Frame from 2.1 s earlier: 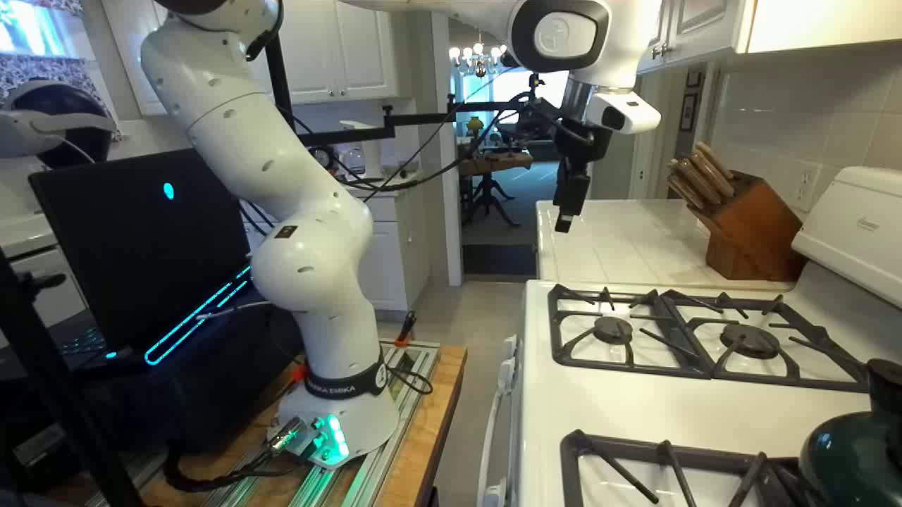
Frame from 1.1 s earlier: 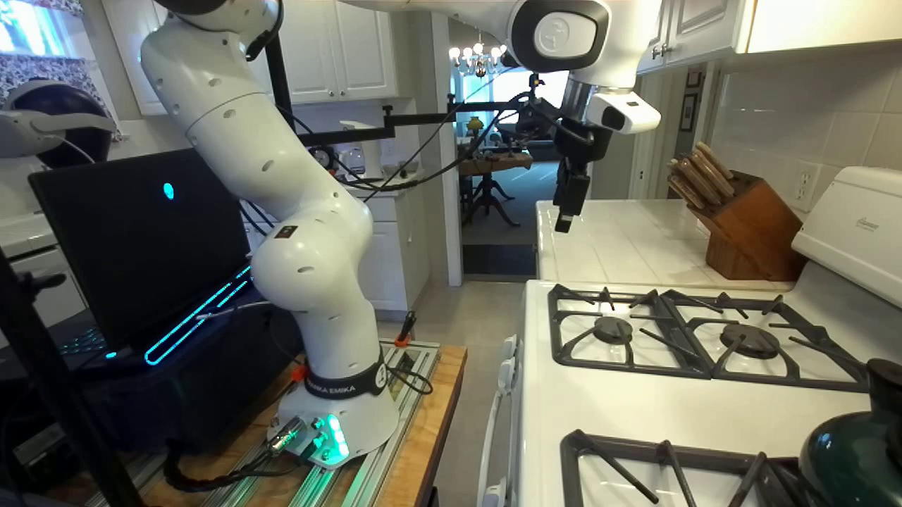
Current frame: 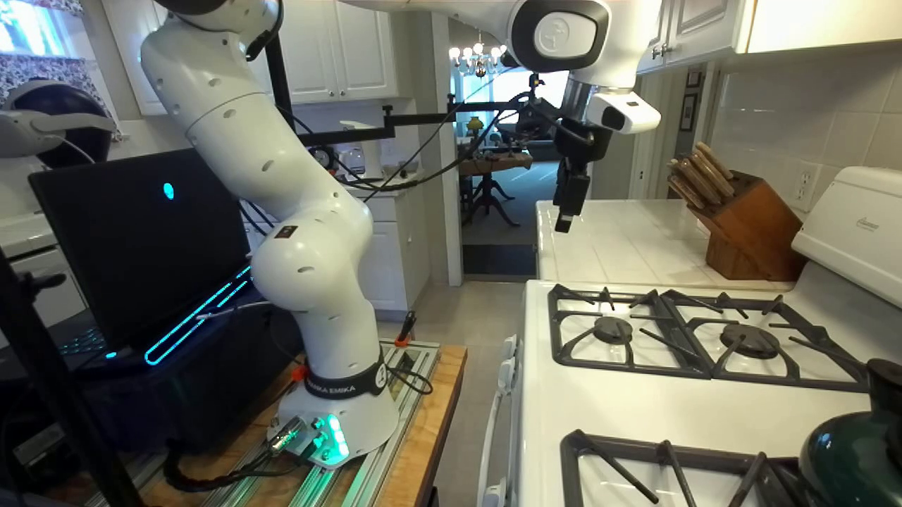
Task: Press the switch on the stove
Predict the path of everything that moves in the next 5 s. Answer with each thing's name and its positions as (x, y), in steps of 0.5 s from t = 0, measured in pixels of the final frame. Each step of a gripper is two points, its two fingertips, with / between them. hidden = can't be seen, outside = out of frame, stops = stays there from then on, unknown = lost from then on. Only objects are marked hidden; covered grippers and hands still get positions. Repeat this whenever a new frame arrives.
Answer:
gripper: (562, 231)/(560, 207) (562, 231)/(560, 207) (562, 231)/(560, 207) (562, 231)/(560, 207) (562, 231)/(560, 207) (570, 237)/(566, 214) (618, 259)/(599, 235) (642, 268)/(617, 244) (655, 267)/(624, 245) (702, 275)/(657, 254) (728, 282)/(685, 267)

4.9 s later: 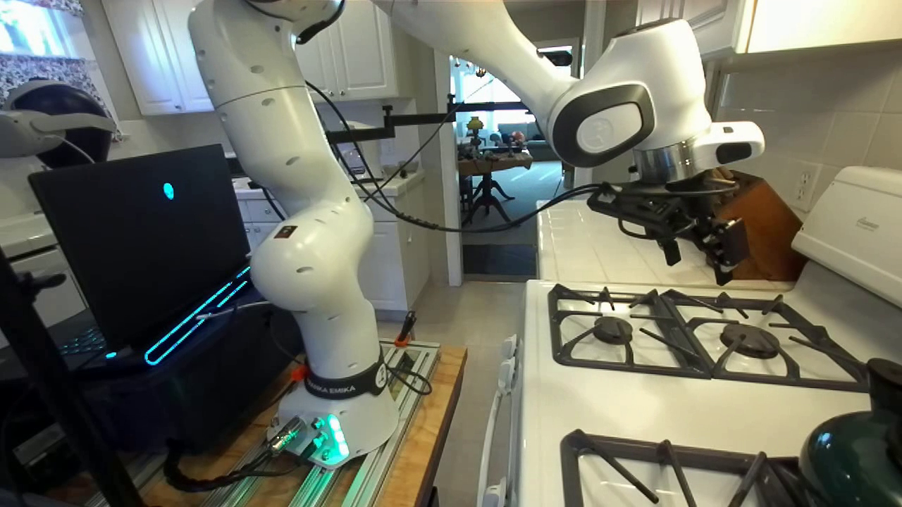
gripper: (723, 281)/(676, 263) (742, 274)/(718, 267) (766, 261)/(765, 261) (788, 256)/(787, 256) (834, 247)/(833, 248) (889, 230)/(888, 230) (886, 231)/(885, 231) (900, 229)/(876, 231) outside/(868, 231) outside/(856, 230) outside/(839, 226)

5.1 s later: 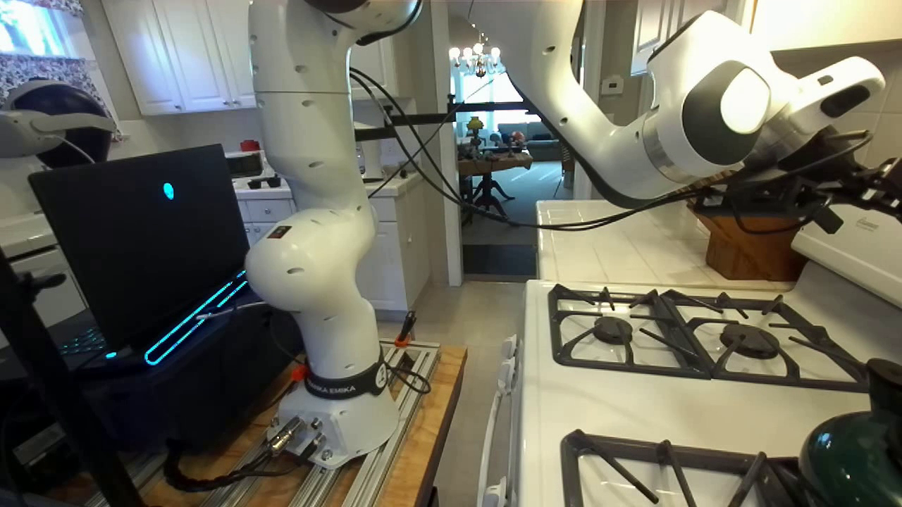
gripper: outside/(838, 227) (900, 246)/(835, 238) (893, 239)/(869, 237) outside outside/(879, 239) outside/(875, 234) outside/(825, 272) (900, 257)/(812, 255) outside/(837, 244) stops

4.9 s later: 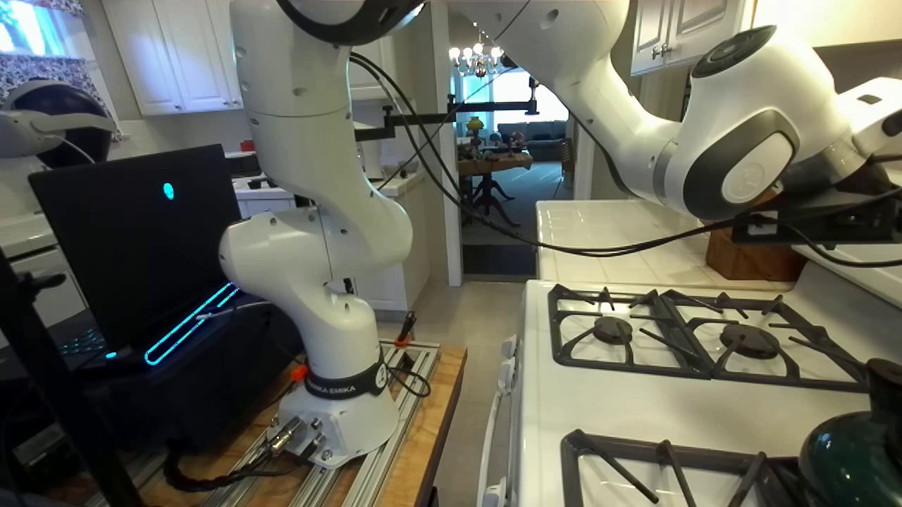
gripper: outside/(836, 244) outside/(836, 244) outside/(836, 244) outside/(830, 230) outside/(820, 234) outside/(837, 228) outside/(863, 234) outside/(873, 245) outside/(852, 249) outside/(855, 240) outside/(878, 247)

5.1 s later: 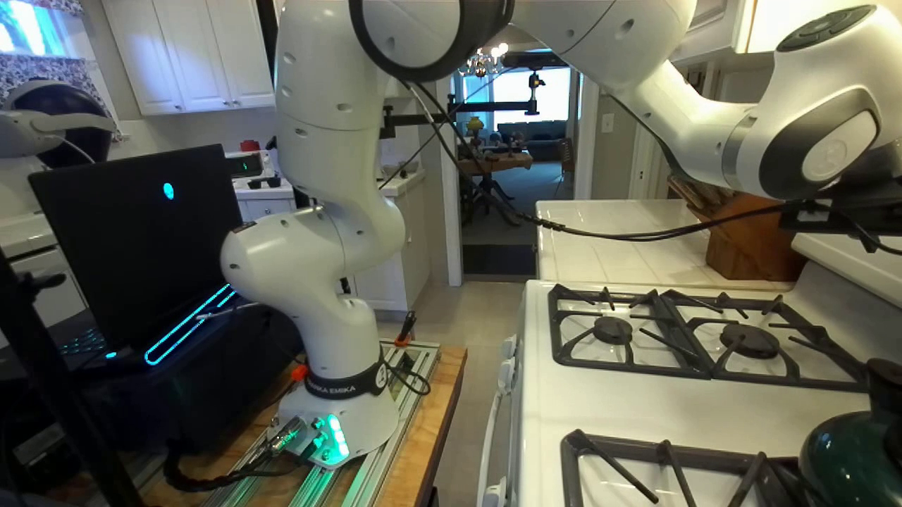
gripper: outside/(877, 248) outside/(896, 259) outside outside outside outside outside outside outside outside outside

